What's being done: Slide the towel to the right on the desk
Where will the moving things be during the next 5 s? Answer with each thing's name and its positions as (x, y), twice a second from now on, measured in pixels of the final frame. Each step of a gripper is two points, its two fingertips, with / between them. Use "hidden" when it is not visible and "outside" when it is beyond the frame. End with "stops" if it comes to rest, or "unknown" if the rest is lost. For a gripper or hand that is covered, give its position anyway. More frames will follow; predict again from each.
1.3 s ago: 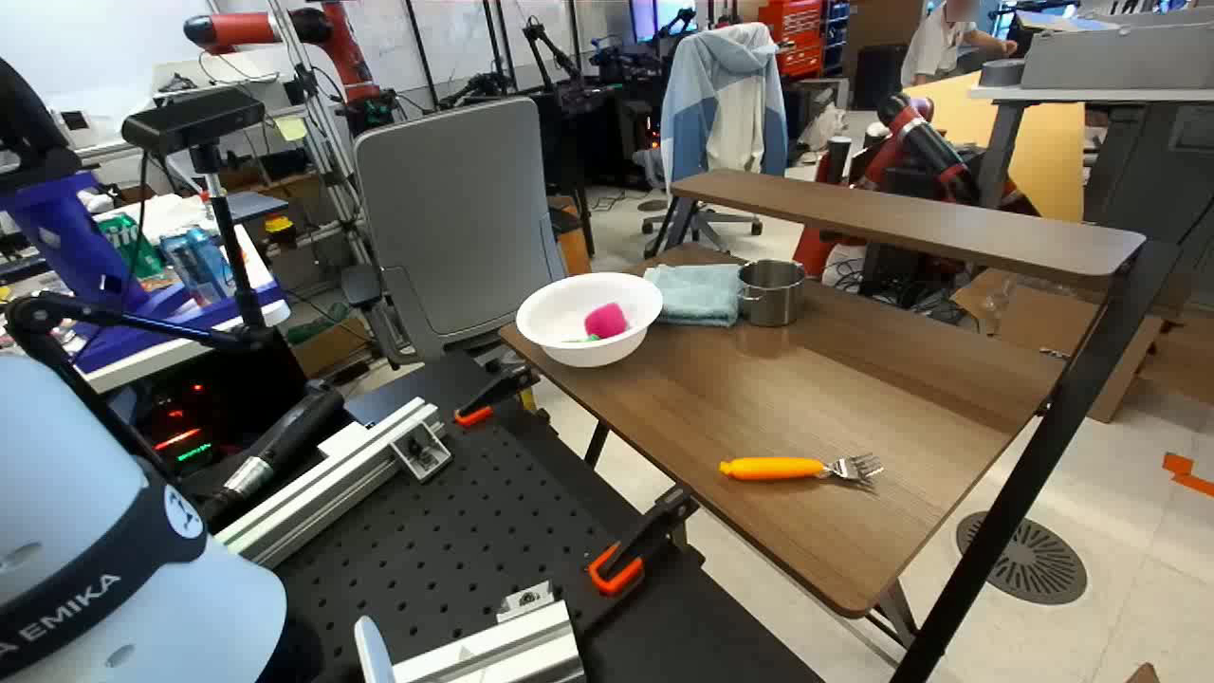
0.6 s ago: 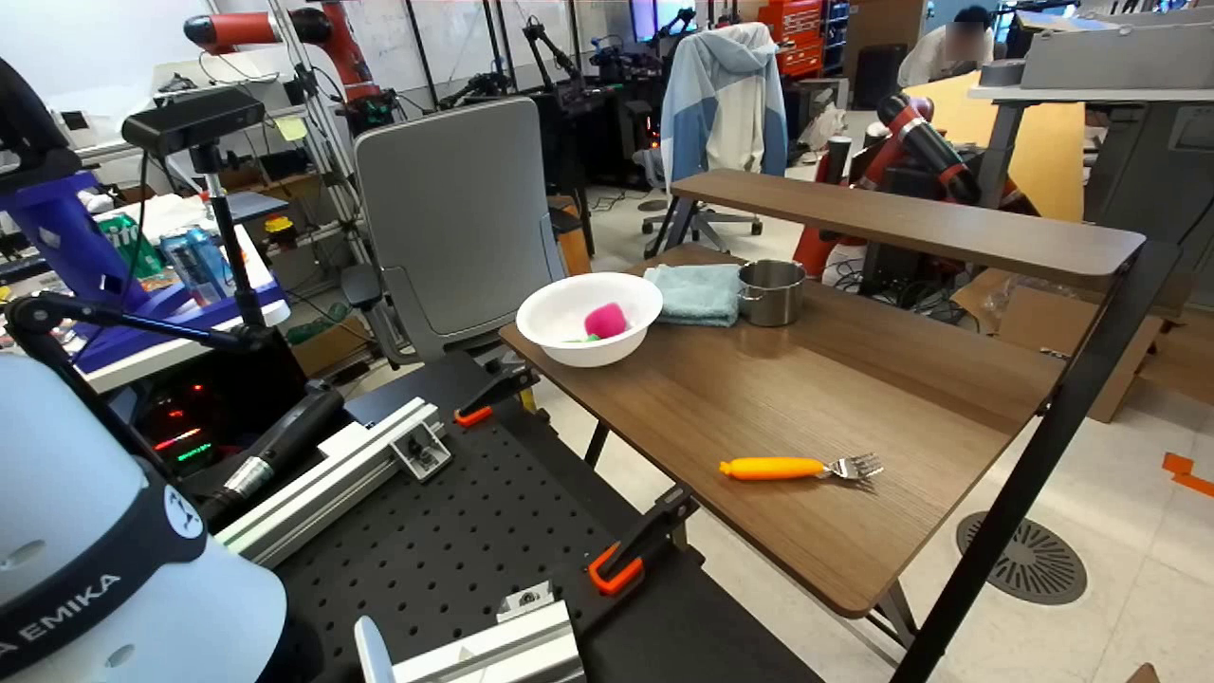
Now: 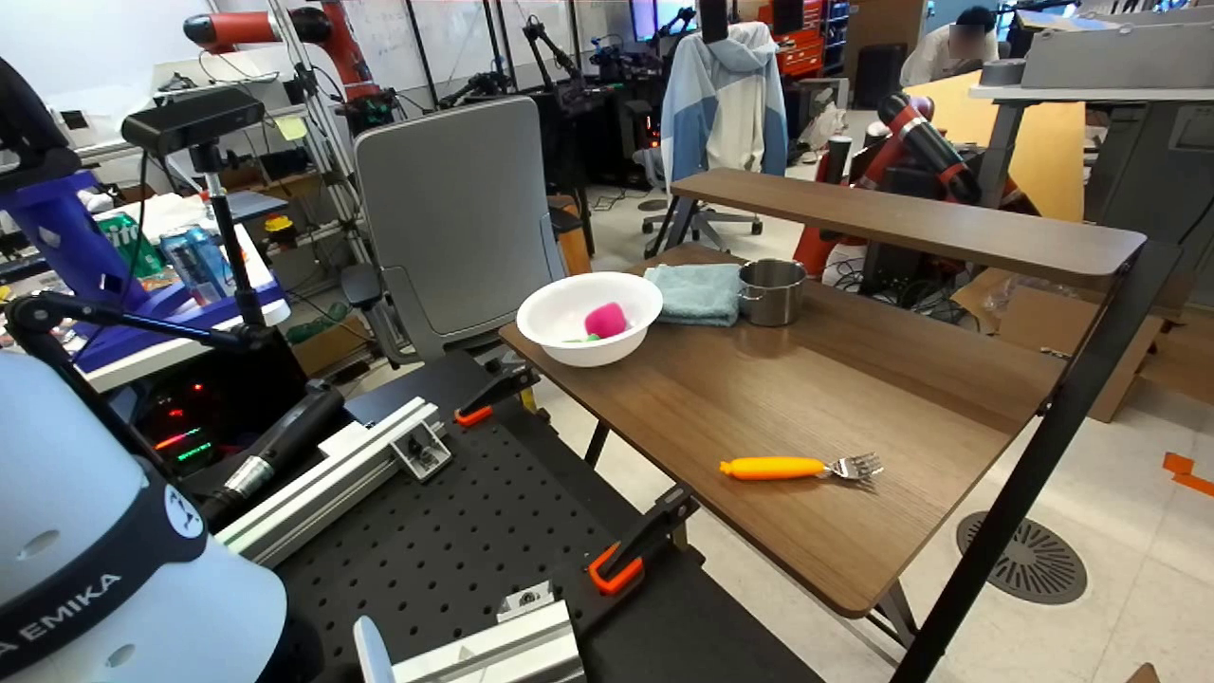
gripper: (789, 33)/(721, 42) (747, 107)/(699, 103) (710, 153)/(668, 148) (714, 149)/(672, 144) (698, 183)/(660, 172) (693, 225)/(659, 208) (699, 239)/(668, 220) (705, 263)/(676, 243) (704, 290)/(675, 269) (707, 302)/(678, 282) (710, 310)/(682, 289)

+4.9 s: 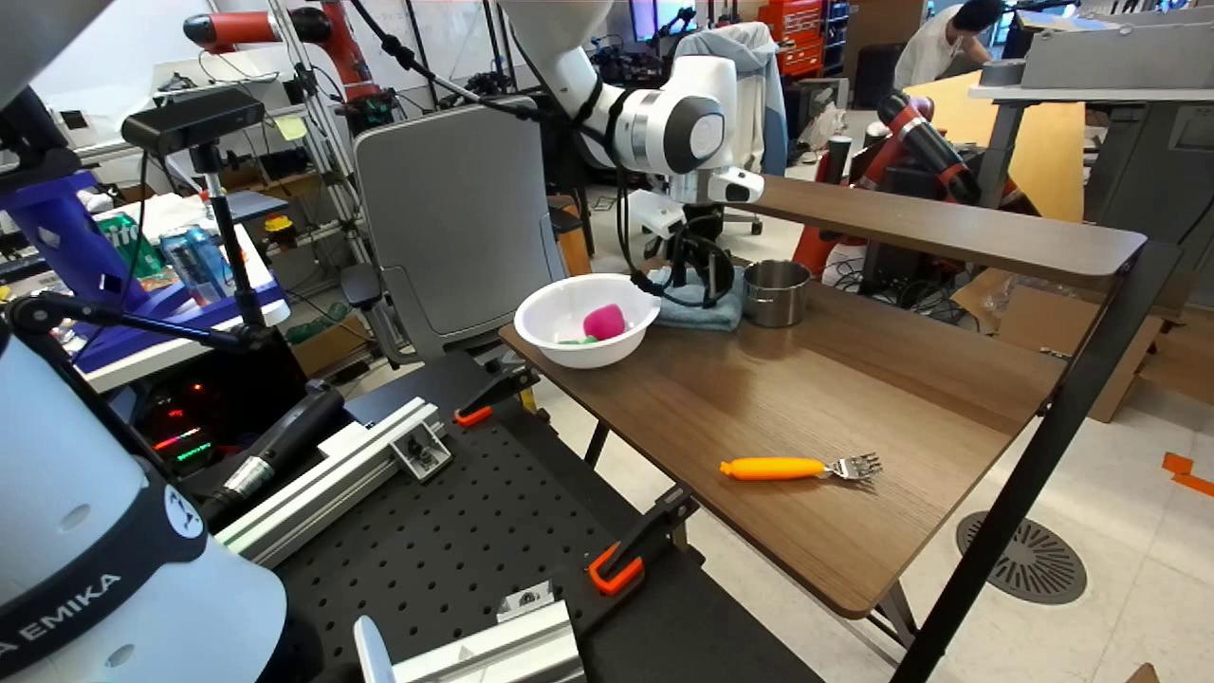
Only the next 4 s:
light blue towel: (694, 296) (703, 305) (714, 315) (731, 338) (749, 362) (764, 400) (768, 409) (772, 416) (776, 423)
small steel pot: (776, 292) (792, 296) (809, 299) (835, 304) (861, 309) stops
orange-handled fork: (801, 469) (801, 469) (801, 469) (801, 469) (801, 469) (799, 469) (803, 478) (809, 487) (814, 497)
gripper: (710, 309)/(681, 288) (720, 325)/(693, 302) (727, 346)/(702, 321) (743, 365)/(719, 339) (755, 396)/(735, 363) (762, 437)/(749, 395) (768, 476)/(768, 423) (773, 439)/(771, 388) (770, 390)/(766, 339)

